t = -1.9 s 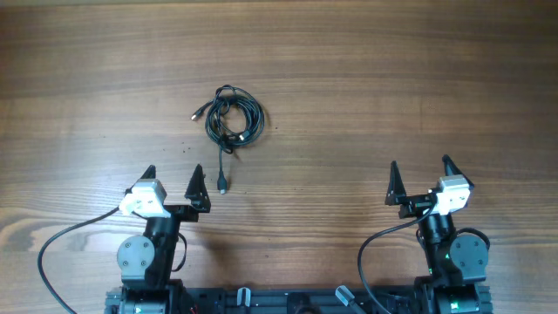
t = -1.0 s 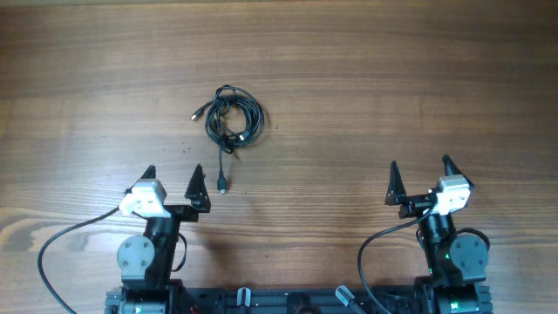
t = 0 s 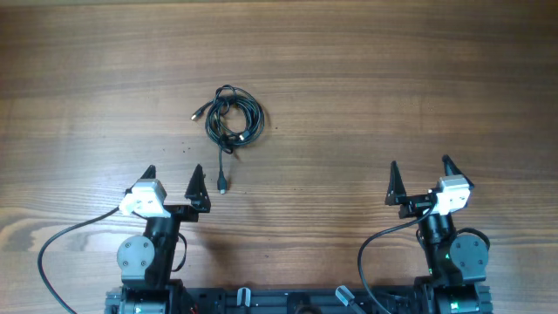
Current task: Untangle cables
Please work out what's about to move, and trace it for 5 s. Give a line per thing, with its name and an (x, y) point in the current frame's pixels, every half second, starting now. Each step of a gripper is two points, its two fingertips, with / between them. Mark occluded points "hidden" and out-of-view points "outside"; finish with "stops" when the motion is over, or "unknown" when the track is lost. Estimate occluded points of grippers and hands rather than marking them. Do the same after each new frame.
tangled black cable bundle: (233, 124) (233, 124) (233, 124) (233, 124) (233, 124) (233, 124) (233, 124) (258, 128) (282, 132) (280, 134) (278, 137)
robot's left gripper: (154, 167)/(197, 167) (154, 167)/(197, 167) (154, 167)/(197, 167) (147, 159)/(194, 159) (199, 124)/(199, 124) (199, 128)/(208, 124) (208, 120)/(216, 116) (238, 131)/(238, 131) (264, 134)/(266, 133) stops
robot's right gripper: (395, 163)/(443, 157) (394, 163)/(443, 157) (394, 163)/(442, 157) (394, 163)/(442, 157) (394, 163)/(442, 157) (394, 163)/(442, 157) (388, 165)/(429, 159) (365, 117)/(398, 116) (289, 149)/(308, 154) (278, 160)/(283, 161) (272, 149)/(278, 152)

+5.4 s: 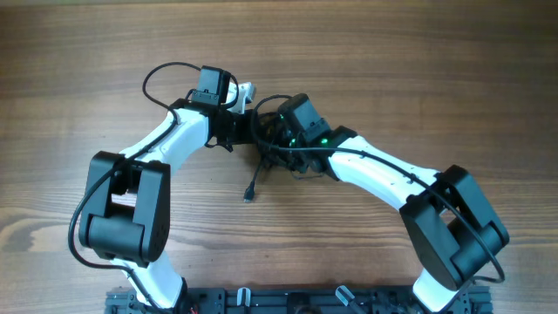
tangled black cable bundle: (276, 139) (274, 141) (272, 141) (280, 132) (277, 133) (270, 137) (268, 139) (275, 139) (285, 138) (293, 137) (294, 137)
robot's left gripper: (263, 133)/(266, 133) (263, 133)/(266, 133) (261, 135)/(270, 134) (261, 134)/(264, 134) (249, 136)/(253, 136) (240, 140)/(261, 138) (237, 152)/(252, 149) (246, 149)/(248, 148) (243, 144)/(261, 144) (280, 163)/(290, 167) (282, 163)/(293, 166)
robot's right gripper: (265, 149)/(273, 154) (269, 150)/(274, 154) (266, 156)/(267, 157) (287, 121)/(287, 121) (372, 135)/(372, 135) (302, 148)/(312, 146) (284, 151)/(295, 149) (302, 143)/(302, 143) (307, 152)/(308, 152) (301, 158)/(301, 158) (301, 158)/(301, 158)

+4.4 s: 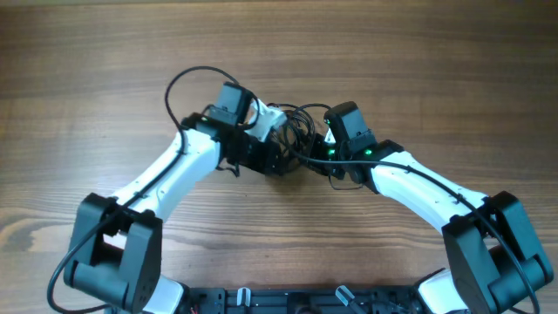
robot's left gripper: (275, 159)/(285, 163) (281, 162)/(292, 165) (282, 163)/(291, 166) (288, 165)/(288, 165) (293, 167)/(293, 167) (291, 164)/(291, 164) (282, 161)/(283, 161) (273, 160)/(273, 160) (284, 163)/(284, 163) (286, 154)/(286, 154) (277, 119)/(277, 119)
robot's right gripper: (301, 158)/(301, 158) (301, 158)/(301, 158) (301, 158)/(301, 158) (297, 158)/(307, 163) (296, 162)/(305, 166) (298, 163)/(299, 164) (310, 137)/(310, 137) (314, 149)/(314, 149) (295, 145)/(303, 147) (290, 135)/(312, 138) (260, 157)/(274, 137)

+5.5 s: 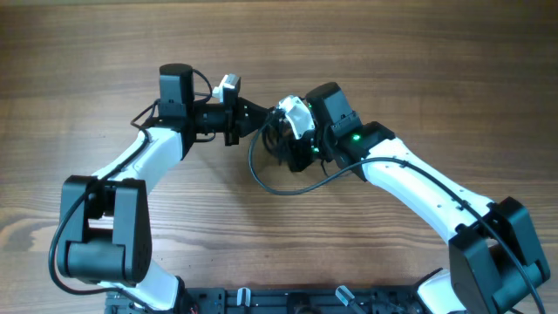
tangled black cable bundle: (291, 136) (289, 138) (287, 139) (285, 141) (284, 145) (285, 147) (287, 150) (293, 155) (299, 160) (322, 167) (325, 169)
robot's left gripper: (275, 117)/(275, 117) (269, 123)/(269, 123) (255, 131)/(271, 124) (249, 130)/(260, 126) (249, 129)/(260, 126) (248, 129)/(261, 125) (243, 128)/(265, 121) (202, 132)/(234, 115) stops
robot's right gripper: (275, 150)/(275, 150) (270, 150)/(270, 150) (283, 122)/(283, 123) (305, 145)/(306, 145) (289, 189)/(289, 189) (308, 187)/(329, 191) (288, 149)/(324, 150) (238, 155)/(261, 151) (257, 139)/(270, 138) (312, 188)/(338, 180) (292, 164)/(313, 165)

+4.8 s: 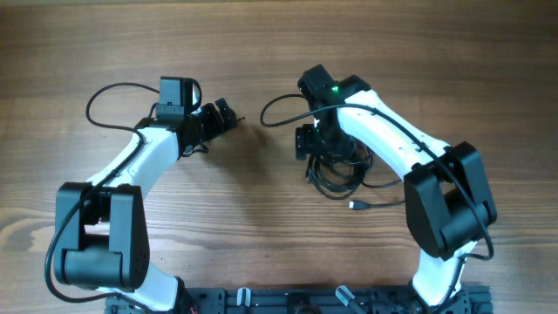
tangled black cable bundle: (343, 172) (297, 164) (294, 162) (285, 145) (282, 154) (286, 154) (284, 153) stops
robot's left gripper: (203, 132)/(235, 115) (207, 130)/(232, 116) (206, 130)/(233, 116) (206, 130)/(233, 116) (195, 131)/(222, 115) (195, 131)/(223, 115) (221, 126)/(238, 123) (238, 134)/(252, 137) (239, 143)/(251, 145) stops
robot's right gripper: (302, 159)/(335, 159) (249, 170)/(265, 163) (276, 152)/(290, 150) (267, 127)/(267, 126) (256, 134)/(270, 121) (245, 156)/(249, 155) (273, 127)/(289, 126) (257, 143)/(270, 138) (259, 148)/(272, 142) (260, 144)/(271, 139) (265, 143)/(266, 143)

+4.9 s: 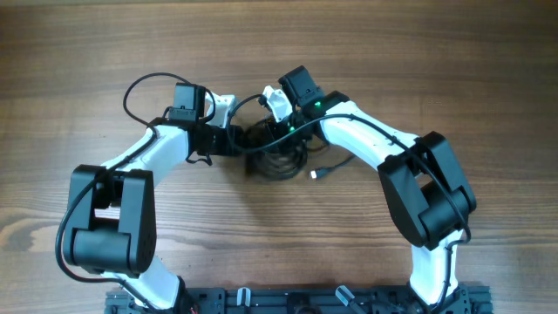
tangled black cable bundle: (280, 153) (288, 147) (287, 144) (286, 142) (285, 138) (271, 131) (257, 132) (273, 145) (252, 156) (259, 141) (260, 141)
robot's left gripper: (240, 142)/(251, 143) (242, 144)/(260, 143) (248, 137)/(259, 132) (263, 147)/(270, 144) (256, 137)/(256, 137) (243, 135)/(243, 135) (206, 135)/(206, 135) (197, 140)/(212, 121) (224, 138)/(231, 132) (234, 139)/(234, 139) (234, 138)/(234, 138)
robot's right gripper: (264, 143)/(265, 143) (271, 132)/(271, 132) (272, 132)/(272, 132) (271, 129)/(271, 129) (274, 117)/(274, 117) (296, 99)/(296, 99) (297, 117)/(298, 117) (290, 131)/(290, 131) (258, 127)/(258, 127) (245, 121)/(266, 106) (235, 100)/(256, 87)

